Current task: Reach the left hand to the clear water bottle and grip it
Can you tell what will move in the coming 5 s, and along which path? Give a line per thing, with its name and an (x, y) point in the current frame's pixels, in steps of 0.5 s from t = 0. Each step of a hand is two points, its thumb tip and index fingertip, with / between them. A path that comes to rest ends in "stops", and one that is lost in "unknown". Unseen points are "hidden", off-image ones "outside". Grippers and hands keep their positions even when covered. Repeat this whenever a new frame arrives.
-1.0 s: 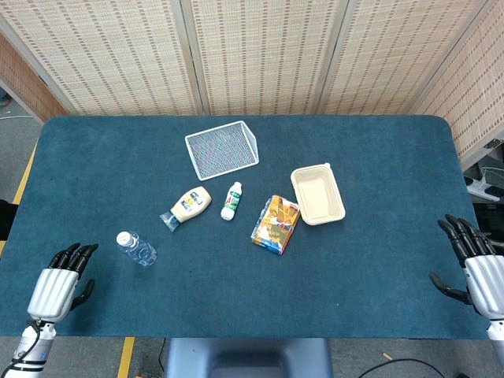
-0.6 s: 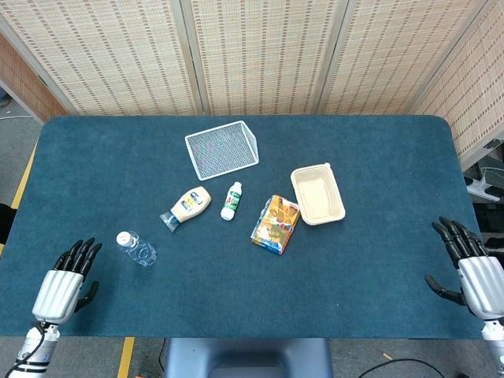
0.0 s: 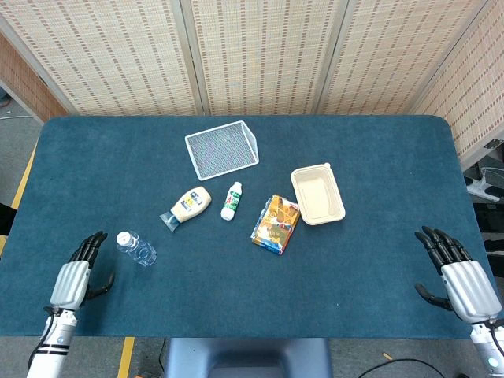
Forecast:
clear water bottle: (137, 249) (137, 249) (149, 249) (148, 249) (143, 246) (153, 254) (151, 253) (140, 248) (130, 243) (139, 247) (126, 233)
left robot hand: (113, 273)/(107, 234) (140, 265)/(128, 228) (157, 262)/(147, 227) (154, 250)/(157, 237) (154, 254)/(154, 234) (160, 265)/(161, 239) (154, 252)/(162, 240) (149, 250)/(151, 235) (143, 250)/(141, 228) (146, 246)/(149, 233) (134, 235)/(137, 219)

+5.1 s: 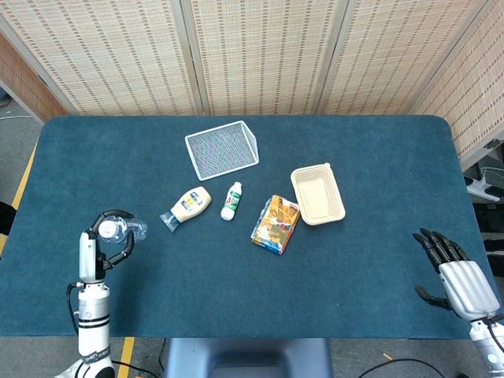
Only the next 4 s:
clear water bottle: (123, 229) (143, 246) (134, 235) (137, 242) (143, 247) (144, 244) (148, 244) (148, 246) (145, 248)
left robot hand: (131, 232)/(133, 216) (151, 246)/(154, 233) (142, 237)/(144, 223) (147, 244)/(147, 228) (154, 251)/(147, 221) (156, 250)/(143, 210) (156, 251)/(146, 210) (151, 251)/(145, 209) (143, 249)/(141, 206)

